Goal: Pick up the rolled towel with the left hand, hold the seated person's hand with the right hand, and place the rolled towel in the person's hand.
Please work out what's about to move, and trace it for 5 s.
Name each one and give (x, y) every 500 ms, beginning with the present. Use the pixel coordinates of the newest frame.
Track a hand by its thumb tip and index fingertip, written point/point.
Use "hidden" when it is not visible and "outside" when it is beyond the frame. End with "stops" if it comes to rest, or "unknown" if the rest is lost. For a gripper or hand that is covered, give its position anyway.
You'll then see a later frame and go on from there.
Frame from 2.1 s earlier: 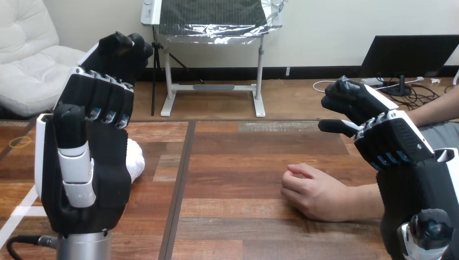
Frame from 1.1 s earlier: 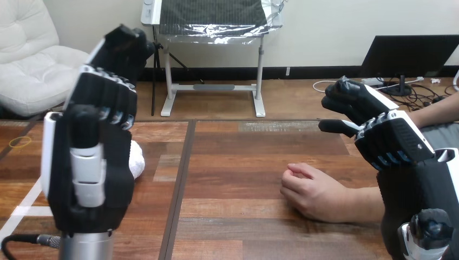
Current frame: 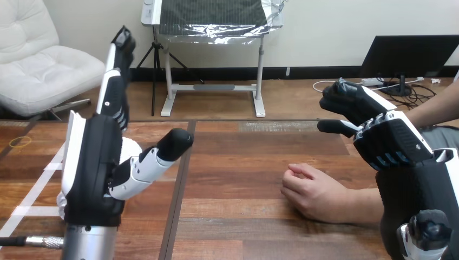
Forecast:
left robot hand: (188, 136)/(124, 28) (200, 133)/(126, 29) (202, 126)/(129, 29) (204, 119)/(131, 29) (201, 120)/(131, 37) (197, 123)/(130, 48) (193, 126)/(128, 58) (185, 129)/(118, 64) (179, 130)/(112, 68) (177, 133)/(112, 72) (173, 140)/(114, 81)
right robot hand: (433, 221)/(335, 83) (433, 221)/(334, 83) (428, 220)/(331, 85) (423, 219)/(328, 86) (423, 218)/(327, 86) (423, 218)/(326, 86) (423, 218)/(326, 85) (427, 217)/(327, 86) (431, 217)/(329, 85) stops

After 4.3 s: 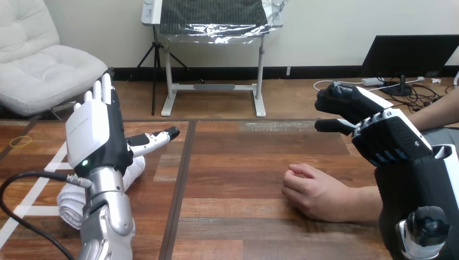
left robot hand: (178, 131)/(111, 69) (175, 137)/(113, 78) (171, 144)/(115, 86) (169, 147)/(115, 92) (167, 148)/(113, 95) (165, 149)/(112, 98) (164, 149)/(110, 99) (163, 148)/(109, 99) (162, 148)/(107, 101) (160, 152)/(105, 107) (160, 155)/(104, 112)

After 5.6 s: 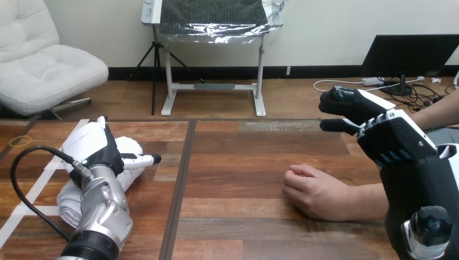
rolled white towel: (101, 182) (101, 182) (101, 182) (101, 182) (101, 182) (101, 182) (101, 182) (102, 182) (105, 183) (109, 180) (114, 177)
left robot hand: (160, 159)/(105, 117) (162, 163)/(109, 121) (163, 166)/(112, 125) (161, 169)/(112, 129) (155, 172)/(107, 133) (148, 179)/(103, 138) (140, 187)/(100, 143) (137, 190)/(99, 144) (138, 190)/(100, 144) (142, 188)/(103, 142) (147, 186)/(106, 140)
right robot hand: (434, 217)/(333, 89) (439, 218)/(335, 88) (441, 218)/(336, 88) (441, 219)/(335, 88) (442, 219)/(335, 88) (445, 221)/(336, 87) (446, 222)/(335, 86) (448, 223)/(336, 86) stops

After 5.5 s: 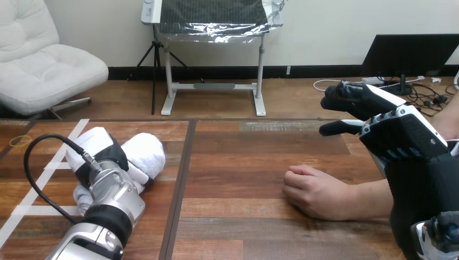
rolled white towel: (119, 175) (125, 171) (131, 168) (139, 162) (143, 161) (145, 163) (148, 164) (153, 167) (159, 159) (164, 138) (166, 104)
left robot hand: (151, 183)/(110, 138) (158, 178)/(123, 139) (162, 175)/(128, 139) (167, 163)/(133, 132) (170, 160)/(133, 132) (173, 159)/(133, 133) (175, 159)/(133, 134) (182, 159)/(138, 136) (189, 152)/(141, 126) (197, 133)/(144, 103) (204, 105)/(142, 62)
right robot hand: (450, 223)/(338, 85) (450, 223)/(337, 85) (450, 222)/(337, 85) (442, 218)/(334, 87) (438, 218)/(332, 90) (434, 218)/(331, 94) (431, 218)/(329, 98) (430, 218)/(329, 97) (413, 217)/(324, 100) (379, 215)/(317, 103) (364, 206)/(317, 101)
human hand on the right: outside outside outside outside outside outside (431, 150)/(419, 144) (424, 153)/(412, 148) stops

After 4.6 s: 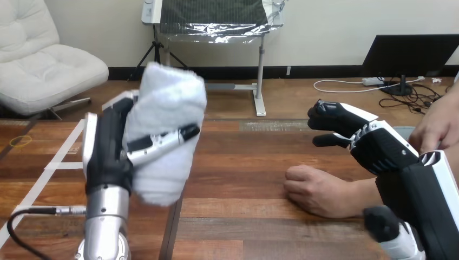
rolled white towel: (165, 134) (166, 96) (164, 70) (160, 70) (154, 75) (148, 76) (147, 76) (142, 74) stops
left robot hand: (199, 129)/(145, 98) (205, 98)/(139, 52) (207, 75)/(129, 20) (202, 73)/(124, 21) (194, 76)/(118, 32) (188, 76)/(110, 36) (187, 76)/(108, 36) (182, 75)/(102, 35) (180, 74)/(99, 34) stops
right robot hand: (372, 214)/(316, 104) (363, 204)/(318, 100) (361, 197)/(320, 96) (357, 195)/(317, 97) (352, 195)/(316, 101) (348, 192)/(315, 102) (343, 186)/(316, 101) (339, 180)/(323, 103) (336, 179)/(328, 108) (336, 182)/(331, 114) (338, 185)/(334, 119)
human hand on the right: (423, 154)/(410, 149) (423, 153)/(411, 149) (425, 153)/(413, 149) (427, 153)/(415, 149) (415, 164)/(401, 160) (396, 179)/(379, 178) (403, 175)/(388, 173) (417, 166)/(403, 165) (423, 161)/(409, 160) (418, 161)/(404, 159) (409, 164)/(397, 159)

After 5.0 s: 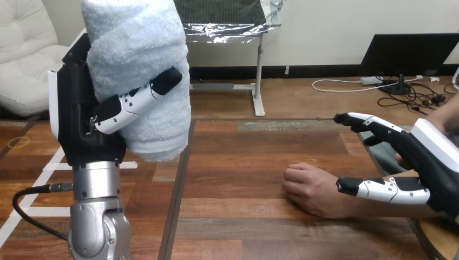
right robot hand: (338, 185)/(334, 119) (341, 180)/(340, 116) (341, 181)/(341, 118) (342, 187)/(340, 124) (343, 202)/(339, 137) (349, 217)/(341, 149) (353, 223)/(342, 150) (361, 230)/(346, 154) (367, 231)/(350, 154) (370, 231)/(351, 157) (370, 233)/(351, 162)
human hand on the right: (409, 164)/(397, 159) (399, 160)/(387, 154) (394, 153)/(384, 149) (385, 142)/(376, 142) (375, 132)/(367, 136) (367, 134)/(364, 141) (365, 135)/(364, 142) stops

